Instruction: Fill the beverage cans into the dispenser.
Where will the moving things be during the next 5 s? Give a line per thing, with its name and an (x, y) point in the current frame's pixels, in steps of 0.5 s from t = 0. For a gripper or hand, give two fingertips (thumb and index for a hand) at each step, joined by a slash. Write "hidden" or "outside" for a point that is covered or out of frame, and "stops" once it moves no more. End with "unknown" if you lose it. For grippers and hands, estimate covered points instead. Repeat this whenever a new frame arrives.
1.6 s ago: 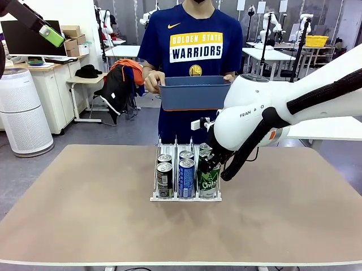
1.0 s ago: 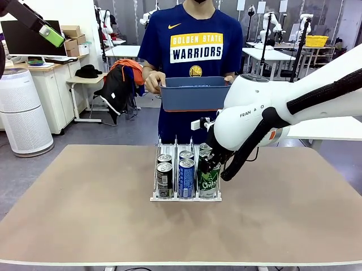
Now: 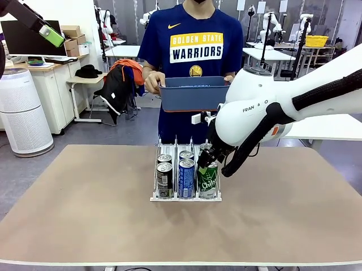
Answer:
blue Pocari Sweat can: (194, 92) (194, 92) (194, 93) (193, 92) (193, 92) hidden hidden (188, 88) (185, 77) (179, 59) (161, 53)
hand on the left: (164, 86)/(158, 92) (164, 86)/(159, 92) (165, 86)/(159, 92) (164, 86)/(159, 92) (163, 85)/(158, 92) (162, 84)/(157, 91) (177, 78)/(174, 85) (187, 77)/(185, 83) (183, 71)/(184, 78) (175, 59)/(182, 66) (163, 57)/(164, 64)
robot's right gripper: (219, 162)/(202, 172) (219, 163)/(202, 172) (221, 145)/(206, 155) (237, 102)/(227, 111) (249, 46)/(238, 54) (253, 31)/(239, 36) (255, 30)/(242, 35) (273, 19)/(261, 22) (278, 16)/(266, 18) stops

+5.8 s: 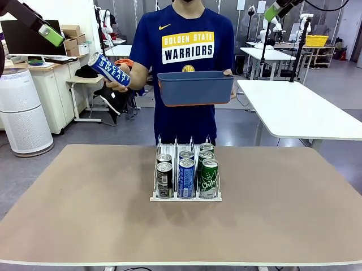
blue Pocari Sweat can: (110, 70) (110, 69) (113, 72) (116, 75) (115, 77) (114, 77) (113, 76) (112, 75) stops
blue-gray plastic bin: (196, 89) (193, 90) (195, 92) (197, 94) stops
hand on the left: (120, 67)/(106, 80) (121, 67)/(104, 79) (124, 68)/(107, 81) (125, 71)/(108, 83) (124, 73)/(108, 86) (123, 73)/(107, 86) (122, 73)/(106, 85) (121, 71)/(105, 84) stops
hand on the right: (225, 73)/(233, 89) (223, 76)/(231, 91) (225, 77)/(233, 93) (228, 79)/(235, 95) stops
robot's left gripper: (60, 44)/(64, 43) (60, 44)/(64, 43) (60, 44)/(64, 43) (60, 44)/(64, 43) (61, 44)/(64, 42) (70, 49)/(66, 44) (76, 57)/(69, 50) (86, 56)/(78, 49) (86, 56)/(78, 49) (96, 55)/(87, 49) (105, 62)/(94, 54)

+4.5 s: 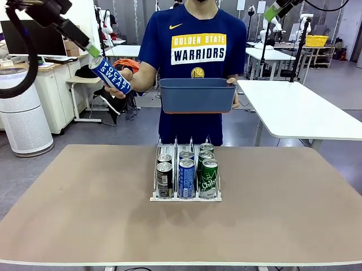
blue Pocari Sweat can: (110, 75) (110, 75) (109, 74) (108, 74) (108, 75) (106, 76) (105, 77) (106, 78) (104, 79) stops
hand on the left: (120, 71)/(105, 85) (119, 71)/(104, 85) (118, 70)/(103, 84) (117, 69)/(102, 84) (117, 70)/(102, 84) (117, 71)/(101, 85) (116, 72)/(101, 87) (116, 73)/(101, 89) (115, 74)/(100, 90) stops
robot's left gripper: (96, 55)/(87, 49) (105, 62)/(94, 54) (105, 70)/(94, 63) (106, 70)/(95, 63) (107, 72)/(96, 65) (109, 72)/(98, 66) (109, 73)/(105, 71) (106, 73)/(106, 73) (108, 74)/(101, 71) stops

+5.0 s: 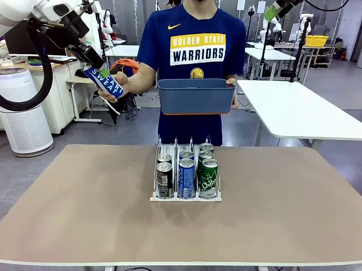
blue Pocari Sweat can: (103, 80) (102, 78) (102, 78) (102, 79) (103, 80) (108, 84) (118, 86) (126, 88) (129, 92) (149, 106) (169, 132)
blue-gray plastic bin: (196, 97) (196, 96) (195, 96) (192, 95) (189, 95) (187, 97) (189, 93) (193, 92) (196, 92) stops
hand on the left: (114, 75)/(99, 91) (113, 74)/(98, 90) (113, 73)/(97, 89) (118, 70)/(91, 88) (123, 68)/(86, 89) (125, 76)/(101, 99) (149, 78)/(154, 98) (155, 76)/(158, 99) (159, 76)/(162, 98) stops
hand on the right: (227, 82)/(235, 98) (226, 81)/(235, 97) (226, 80)/(234, 97) (223, 80)/(231, 96) (219, 80)/(227, 96) (216, 81)/(224, 97) (219, 77)/(227, 93) (222, 77)/(230, 93) (225, 78)/(232, 93) stops
robot's left gripper: (107, 76)/(99, 72) (106, 74)/(99, 71) (106, 74)/(98, 70) (106, 74)/(99, 71) (107, 75)/(99, 72) (111, 79)/(106, 74) (122, 81)/(119, 75) (128, 83)/(124, 78) (129, 85)/(125, 80) (156, 100)/(150, 96) (174, 128)/(166, 123)

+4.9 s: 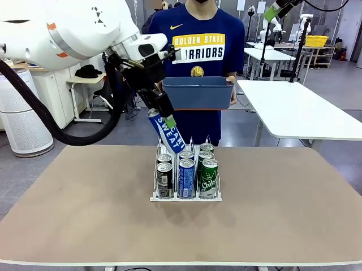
blue Pocari Sweat can: (167, 130) (176, 137) (186, 143) (188, 155) (189, 164) (190, 165) (190, 173) (188, 176) (185, 178) (185, 174) (184, 171)
robot's left gripper: (172, 125)/(164, 120) (173, 127)/(165, 122) (194, 141)/(185, 134) (200, 154)/(190, 145) (200, 162)/(189, 152) (199, 166)/(189, 156) (200, 174)/(191, 164) (200, 178)/(190, 168) (192, 177)/(182, 168) (191, 167)/(182, 159) (192, 168)/(184, 161)

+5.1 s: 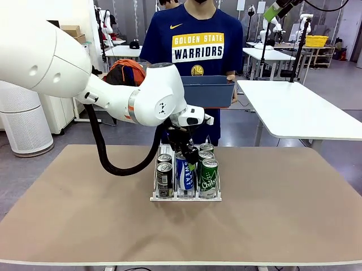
blue Pocari Sweat can: (184, 171) (186, 174) (188, 177) stops
black soda can: hidden hidden hidden hidden hidden hidden hidden (191, 92) (190, 91) (189, 88) (187, 83)
hand on the left: (162, 77)/(165, 98) (162, 78)/(165, 99) (162, 78)/(165, 99) (161, 78)/(165, 99) (161, 78)/(164, 99) (160, 78)/(164, 99) (160, 78)/(164, 100) (160, 77)/(164, 100) (167, 78)/(169, 96) (178, 78)/(178, 91) (186, 77)/(186, 83)
robot's left gripper: (193, 169)/(185, 162) (195, 172)/(187, 165) (198, 173)/(186, 163) (197, 165)/(183, 153) (197, 164)/(183, 152) (198, 164)/(183, 152) (198, 164)/(184, 152) (180, 141)/(170, 130) (127, 75)/(119, 65) (119, 44)/(109, 29) (118, 33)/(105, 18)

